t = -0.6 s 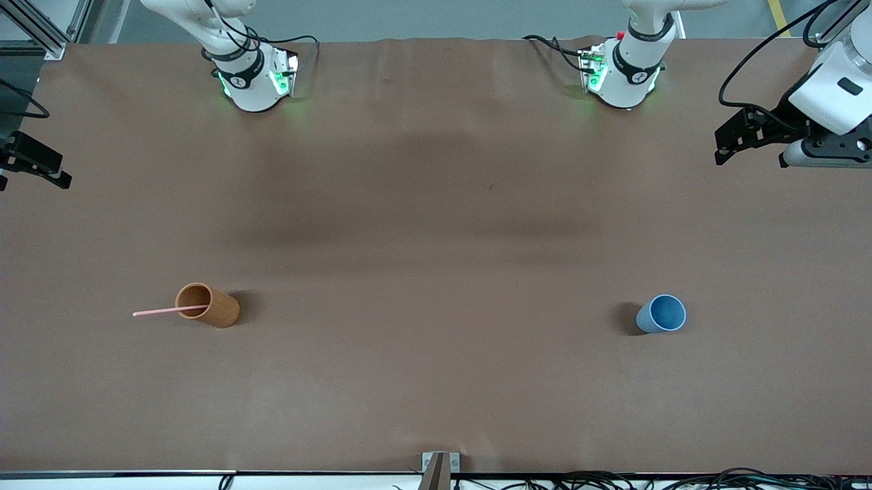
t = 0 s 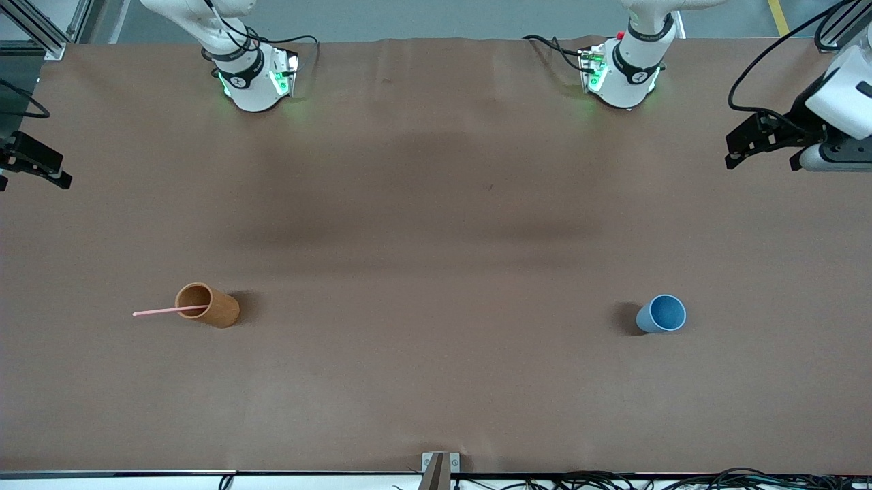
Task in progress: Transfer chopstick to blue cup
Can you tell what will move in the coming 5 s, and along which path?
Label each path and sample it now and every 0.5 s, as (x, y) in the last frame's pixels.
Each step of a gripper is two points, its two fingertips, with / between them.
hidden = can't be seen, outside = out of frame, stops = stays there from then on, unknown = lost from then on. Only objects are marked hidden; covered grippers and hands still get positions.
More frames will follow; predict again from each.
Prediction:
pink chopstick: (178, 309) (178, 309) (178, 309) (178, 309) (178, 309) (178, 309) (177, 308) (167, 303) (145, 287) (158, 255) (218, 234)
blue cup: (661, 314) (661, 314) (661, 314) (661, 314) (661, 314) (653, 313) (600, 301) (506, 272) (450, 250) stops
brown wooden cup: (207, 305) (207, 305) (207, 305) (207, 305) (207, 305) (207, 305) (202, 302) (189, 295) stops
robot's left gripper: (730, 166)/(790, 166) (712, 210)/(766, 210) (696, 279)/(743, 278) (675, 307)/(713, 307) (670, 309)/(692, 310) (677, 313)/(679, 313) (623, 303)/(625, 303) (516, 265)/(518, 265) (469, 241)/(471, 241) (458, 239)/(460, 238) (446, 245)/(469, 239)
robot's right gripper: (23, 189)/(79, 187) (25, 193)/(80, 190) (33, 223)/(87, 221) (61, 282)/(107, 280) (105, 305)/(140, 304) (135, 311)/(159, 311) (146, 312)/(156, 312) (148, 312)/(152, 312) (105, 293)/(109, 293) (117, 258)/(122, 257) (159, 228)/(164, 228)

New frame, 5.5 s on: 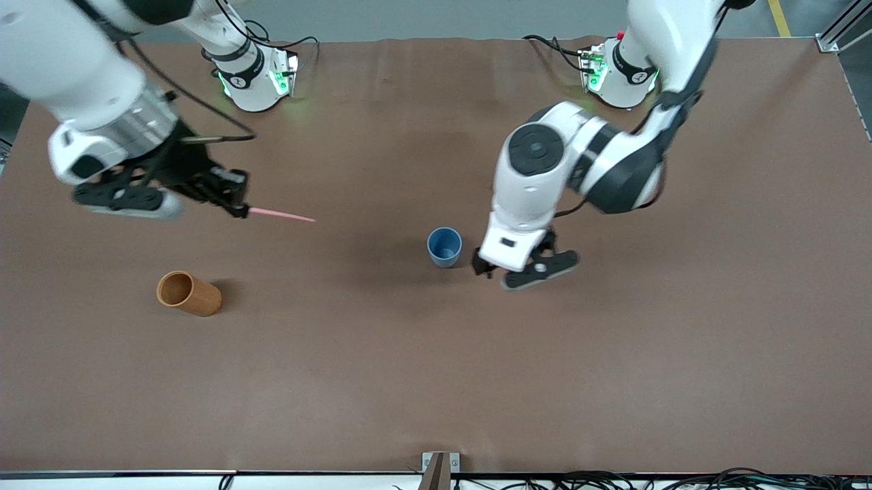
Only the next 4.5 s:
pink chopstick: (278, 214) (337, 220) (395, 226) (445, 233) (438, 243) (435, 256) stops
robot's left gripper: (492, 273)/(533, 258) (613, 259)/(667, 244) (709, 202)/(774, 194) (750, 157)/(815, 155) (734, 143)/(795, 143) (721, 147)/(782, 147) stops
robot's right gripper: (243, 214)/(248, 214) (358, 205)/(363, 205) (421, 212)/(426, 212) (436, 219)/(441, 220) (434, 230)/(440, 231) (408, 233)/(446, 240) (283, 237)/(331, 251) (139, 229)/(189, 241) (37, 187)/(91, 197) (22, 148)/(81, 151)

